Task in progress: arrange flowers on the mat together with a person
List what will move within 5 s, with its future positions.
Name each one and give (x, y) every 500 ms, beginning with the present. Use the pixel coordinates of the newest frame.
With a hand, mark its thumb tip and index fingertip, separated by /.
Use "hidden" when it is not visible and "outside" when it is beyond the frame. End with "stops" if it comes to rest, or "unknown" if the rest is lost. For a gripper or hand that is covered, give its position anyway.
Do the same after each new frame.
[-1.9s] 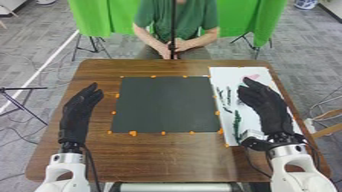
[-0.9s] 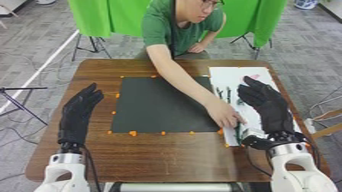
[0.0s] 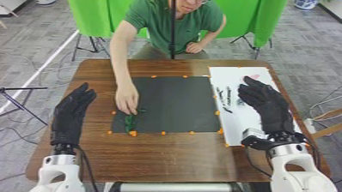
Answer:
thin branched olive sprig: hidden hidden hidden hidden (278, 128) (278, 128) (278, 128) (278, 128) (276, 125) (265, 120) (225, 117)
right robot hand: (239, 90)/(245, 77) (239, 89)/(244, 76) (240, 88)/(245, 75) (241, 87)/(249, 73) (263, 94)/(270, 82) (290, 111)/(300, 105) (284, 123)/(299, 117) (279, 129)/(292, 123) (276, 127)/(288, 127) (267, 123)/(278, 129) (228, 120)/(237, 126)
human hand on the left: (136, 107)/(136, 114) (139, 112)/(128, 115) (137, 96)/(129, 100) (150, 74)/(146, 79) (170, 57)/(170, 60) stops
human hand on the right: (188, 45)/(186, 51) (188, 46)/(185, 51) (188, 46)/(185, 51) (182, 50)/(181, 55) (175, 56)/(175, 60) stops

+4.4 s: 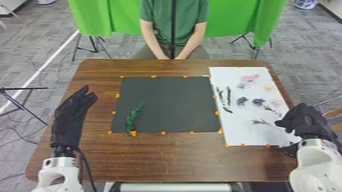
thin branched olive sprig: (273, 121) (233, 118) (194, 115) (162, 117) (159, 118) (159, 122) stops
dark forked sprig: (224, 99) (224, 99) (224, 99) (224, 99) (224, 99) (224, 99) (224, 99) (224, 99) (224, 99) (227, 97) (205, 101)
left robot hand: (96, 96)/(88, 86) (97, 97)/(89, 86) (99, 97)/(91, 87) (100, 98)/(92, 87) (100, 99)/(92, 88) (100, 99)/(92, 88) (103, 99)/(96, 89) (105, 100)/(98, 91) (106, 103)/(100, 94) stops
right robot hand: (275, 123)/(286, 130) (236, 121)/(245, 127) (197, 119)/(204, 124) (166, 120)/(174, 127) (161, 119)/(168, 128) (161, 114)/(168, 127) (210, 98)/(216, 91) (242, 90)/(250, 71) (249, 95)/(264, 76) (248, 99)/(261, 81) (247, 99)/(260, 82)
human hand on the left: (169, 57)/(169, 61) (169, 57)/(169, 61) (169, 57)/(169, 61) (169, 57)/(169, 61) (169, 57)/(169, 61) (169, 57)/(169, 61) (168, 56)/(166, 60) (176, 63)/(174, 68) (198, 83)/(201, 90) (216, 97)/(220, 99) (199, 97)/(203, 96)

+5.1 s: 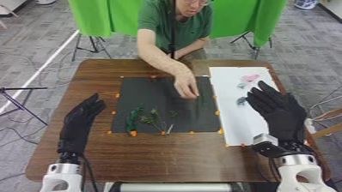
dark forked sprig: (199, 102) (190, 116) (190, 116) (190, 116) (190, 116) (190, 116) (190, 116) (190, 116) (190, 116) hidden hidden
left robot hand: (105, 104)/(98, 94) (106, 102)/(99, 93) (105, 103)/(99, 93) (105, 104)/(98, 94) (105, 104)/(98, 94) (104, 104)/(97, 94) (104, 103)/(97, 93) (104, 103)/(97, 93) (91, 103)/(83, 93) (82, 106)/(73, 96) (81, 109)/(72, 99)
right robot hand: (247, 99)/(260, 82) (246, 99)/(259, 82) (246, 100)/(258, 83) (245, 101)/(255, 84) (246, 105)/(246, 84) (243, 96)/(249, 82) (239, 99)/(248, 93) (239, 104)/(245, 104) (232, 98)/(238, 101) (184, 94)/(190, 96) (130, 98)/(136, 99)
human hand on the left: (194, 97)/(198, 95) (187, 114)/(190, 116) (169, 73)/(168, 77) (163, 52)/(160, 57) (170, 55)/(168, 60) stops

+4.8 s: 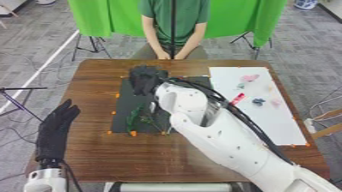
dark blue flower: (259, 102) (259, 102) (259, 102) (259, 102) (259, 102) (259, 102) hidden (251, 100) (198, 88) (142, 94) (137, 101)
left robot hand: (79, 109)/(71, 100) (83, 108)/(75, 99) (86, 107)/(78, 98) (86, 107)/(78, 98) (89, 106)/(81, 97) (95, 104)/(88, 94) (96, 102)/(90, 92) (96, 103)/(89, 93) (94, 102)/(87, 92) (92, 102)/(84, 93) (91, 103)/(84, 93)
right robot hand: (134, 93)/(139, 94) (124, 105)/(130, 106) (118, 113)/(121, 109) (120, 98)/(119, 86) (165, 70)/(166, 53) (248, 70)/(256, 49) (255, 97)/(268, 79) (264, 96)/(279, 78) (257, 95)/(271, 78) stops
human hand on the left: (170, 55)/(168, 60) (170, 55)/(168, 60) (170, 55)/(168, 60) (170, 54)/(168, 59) (167, 50)/(166, 54) (167, 51)/(168, 55) (201, 87)/(207, 85) (248, 102)/(257, 99) (196, 89)/(200, 88) (140, 91)/(137, 96) (153, 72)/(150, 77)
human hand on the right: (174, 56)/(174, 60) (174, 56)/(174, 60) (174, 56)/(174, 60) (174, 56)/(174, 60) (180, 51)/(179, 56) (190, 44)/(189, 50) (190, 45)/(188, 51) (189, 46)/(187, 52) (190, 46)/(188, 52) (189, 45)/(187, 52) (185, 46)/(183, 53)

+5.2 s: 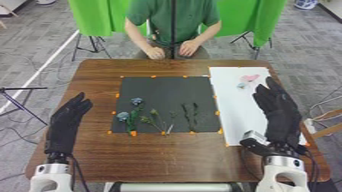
pale pink flower: hidden hidden (276, 103) hidden hidden (183, 75) hidden hidden hidden hidden (150, 109)
right robot hand: (254, 95)/(268, 78) (264, 90)/(273, 76) (270, 87)/(277, 78) (269, 90)/(276, 86) (269, 92)/(275, 93) (216, 83)/(222, 85) (157, 97)/(162, 99) (141, 110)/(146, 112) (141, 108)/(147, 111) (143, 107)/(149, 110) (144, 106)/(151, 108)
human hand on the left: (164, 54)/(162, 59) (167, 56)/(167, 60) (169, 58)/(169, 61) stops
human hand on the right: (182, 47)/(180, 53) (180, 54)/(178, 58) (179, 58)/(176, 61) stops

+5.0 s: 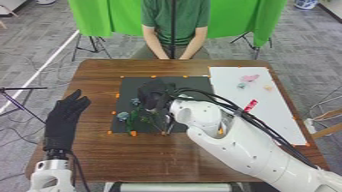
light blue flower: (242, 86) (242, 86) (242, 86) (242, 86) (242, 86) (242, 86) (220, 80) (166, 114) stops
left robot hand: (89, 100)/(80, 90) (89, 100)/(80, 90) (93, 99)/(84, 89) (100, 96)/(92, 86) (106, 92)/(98, 82) (104, 85)/(96, 75) (103, 87)/(95, 77) (96, 90)/(87, 80) stops
right robot hand: (144, 106)/(151, 108) (143, 106)/(146, 101) (167, 103)/(174, 93) (209, 98)/(223, 83) (239, 97)/(258, 76) (238, 97)/(250, 77) (237, 97)/(249, 77) (242, 97)/(251, 78) (246, 97)/(257, 78) (249, 94)/(260, 75) (260, 84)/(270, 70)
human hand on the left: (169, 58)/(169, 61) (169, 58)/(169, 61) (161, 54)/(162, 58) (148, 47)/(149, 52) (144, 52)/(145, 57) (239, 86)/(246, 81) (219, 78)/(222, 76) (164, 112)/(171, 113) (145, 44)/(143, 50) (170, 57)/(169, 61) (170, 57)/(169, 61)
human hand on the right: (179, 58)/(176, 61) (179, 58)/(176, 61) (178, 58)/(175, 61) (176, 58)/(173, 61) (174, 58)/(172, 61) outside outside (172, 58)/(170, 61) stops

